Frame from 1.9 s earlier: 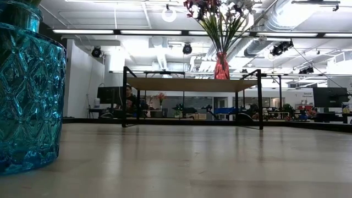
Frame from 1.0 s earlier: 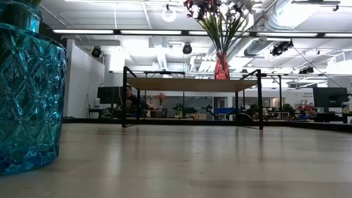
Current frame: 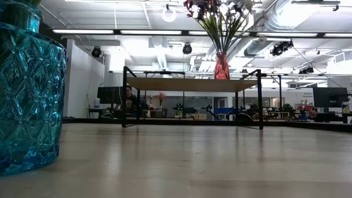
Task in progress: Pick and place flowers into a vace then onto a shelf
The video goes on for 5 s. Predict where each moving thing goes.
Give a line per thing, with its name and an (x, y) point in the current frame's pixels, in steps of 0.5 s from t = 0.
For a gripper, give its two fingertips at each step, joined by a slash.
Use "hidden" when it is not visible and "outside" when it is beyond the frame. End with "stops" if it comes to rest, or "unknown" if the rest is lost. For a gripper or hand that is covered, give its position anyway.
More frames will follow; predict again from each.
blue glass vase with tulips: (23, 91) (23, 91) (23, 91) (24, 91) (30, 91) (32, 91) (39, 92) (60, 94) (73, 95) (76, 68) (115, 24)
robot's left gripper: outside outside (15, 44)/(27, 18) (44, 55)/(62, 35) (53, 72)/(72, 54) (58, 68)/(76, 50) (68, 72)/(89, 56) (86, 76)/(109, 66) (100, 75)/(114, 70) (96, 54)/(111, 48) (133, 6)/outside

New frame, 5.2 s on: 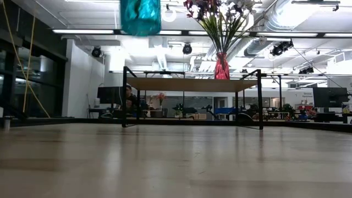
blue glass vase with tulips: (140, 7) (146, 17) (152, 28) (156, 39) (157, 54) (157, 66) (156, 67) (155, 66) (155, 66) stops
robot's left gripper: outside outside (142, 17)/(150, 16) (156, 31)/(164, 31) (158, 49)/(166, 49) (154, 58)/(162, 58) (154, 59)/(162, 59) (153, 57)/(165, 58) (153, 57)/(164, 58) (153, 58)/(165, 58) (149, 57)/(168, 58)

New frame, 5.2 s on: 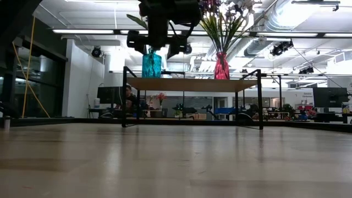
robot's left gripper: (148, 57)/(169, 58) (149, 51)/(170, 52) (151, 49)/(172, 51) (150, 49)/(171, 50) (149, 46)/(171, 49) (152, 40)/(175, 43) (151, 17)/(176, 16) outside outside (72, 8)/outside (86, 35)/(107, 25)

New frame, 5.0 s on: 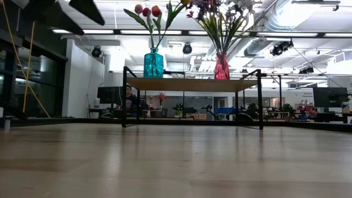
robot's left gripper: (86, 35)/(107, 25) (73, 42)/(87, 29) (66, 56)/(78, 42) (78, 55)/(86, 36) (79, 54)/(87, 35) (81, 56)/(89, 37) (104, 66)/(115, 52) (116, 65)/(121, 48) (111, 68)/(117, 52) (107, 76)/(114, 63) (103, 77)/(113, 66)
robot's right gripper: outside outside outside outside outside outside outside outside outside outside (314, 5)/(282, 22)

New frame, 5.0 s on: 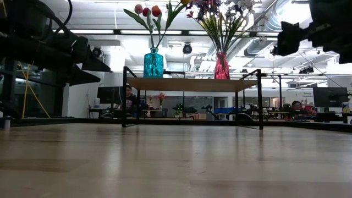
robot's left gripper: (103, 77)/(113, 66) (100, 78)/(111, 69) (96, 78)/(109, 71) (91, 79)/(106, 72) (91, 79)/(106, 72) (92, 80)/(106, 73) (88, 73)/(101, 64) (86, 67)/(98, 55) (99, 64)/(100, 53) stops
robot's right gripper: (314, 5)/(282, 22) (293, 26)/(271, 38) (296, 14)/(272, 30) (288, 18)/(268, 32) (288, 19)/(268, 33) (288, 19)/(268, 33) (288, 19)/(268, 33) (288, 19)/(268, 33) (288, 19)/(268, 33) (288, 20)/(268, 34) (275, 35)/(262, 43)

